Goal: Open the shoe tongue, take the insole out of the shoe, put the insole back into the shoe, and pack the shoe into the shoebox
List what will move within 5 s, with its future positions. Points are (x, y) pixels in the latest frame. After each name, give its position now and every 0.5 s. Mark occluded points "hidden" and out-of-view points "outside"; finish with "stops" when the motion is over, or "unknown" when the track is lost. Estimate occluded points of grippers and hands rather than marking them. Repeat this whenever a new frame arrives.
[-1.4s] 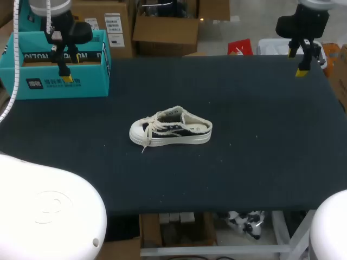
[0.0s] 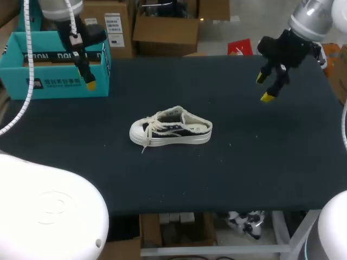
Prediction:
robot's left gripper: (88, 78) (95, 90) (108, 89) (133, 95) (149, 103) (153, 106) (157, 105) (162, 107) (172, 110) (175, 113) (177, 114)
robot's right gripper: (263, 88) (253, 101) (249, 105) (226, 119) (216, 126) (209, 128) (203, 129) stops

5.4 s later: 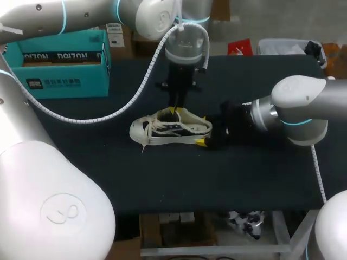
robot's left gripper: (174, 109) (147, 108) (140, 113) (144, 92) (168, 85) (173, 91) (177, 110) (173, 122) (174, 130) (176, 134) (177, 132)

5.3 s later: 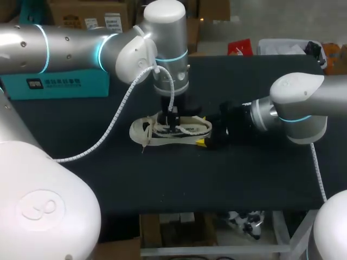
blue and white insole: (172, 130) (173, 129) (173, 127) (173, 128) (173, 127) (175, 124) (178, 120) (182, 125) stops
robot's left gripper: (177, 132) (180, 129) (178, 125) (178, 125) (181, 120) (184, 113) (182, 111) (186, 112) (192, 123) (201, 127) (202, 124)

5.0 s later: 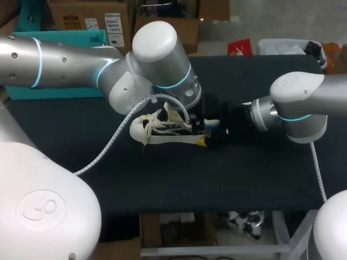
blue and white insole: (182, 126) (184, 122) (185, 119) (191, 111) (198, 103) (193, 86) (169, 79) (131, 90) (106, 105) (95, 112) (92, 114)
robot's left gripper: (202, 124) (199, 120) (201, 113) (205, 104) (208, 92) (197, 71) (172, 63) (129, 72) (104, 89) (95, 96) (92, 99)
robot's right gripper: (201, 131) (201, 131) (201, 131) (205, 131) (219, 128) (222, 109) (208, 98) (192, 99) (186, 106) (181, 107) (179, 109)

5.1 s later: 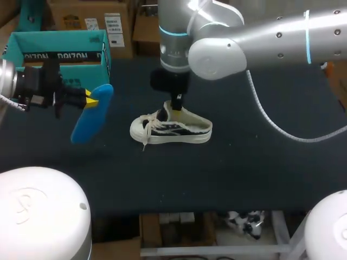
black and white canvas shoe: (171, 126) (174, 124) (174, 126) (173, 131) (177, 133) stops
blue and white insole: (92, 114) (107, 101) (125, 84) (135, 75) (139, 74) (143, 75) (148, 87) (154, 103) (158, 116) stops
robot's left gripper: (92, 98) (105, 86) (125, 68) (131, 59) (135, 58) (139, 56) (135, 74) (145, 88) (144, 95) stops
robot's right gripper: (179, 109) (183, 107) (183, 111) (183, 117) (193, 120) (199, 120) (207, 121) (227, 133) (227, 135) (221, 134) (220, 132)

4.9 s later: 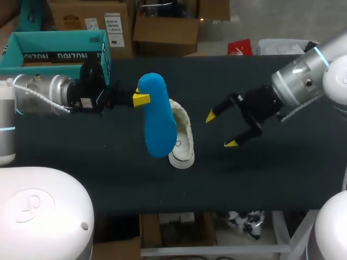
blue and white insole: (158, 116) (158, 116) (160, 115) (162, 115) (176, 118) (183, 118) (185, 119) (187, 120) (189, 123) (189, 127) (178, 136)
robot's left gripper: (144, 95) (144, 95) (144, 95) (147, 97) (161, 104) (170, 105) (170, 105) (160, 105) (153, 97) (152, 95) (153, 89)
robot's right gripper: (220, 133) (218, 131) (218, 132) (212, 134) (204, 136) (198, 135) (197, 133) (200, 136) (202, 137) (199, 141) (186, 148)

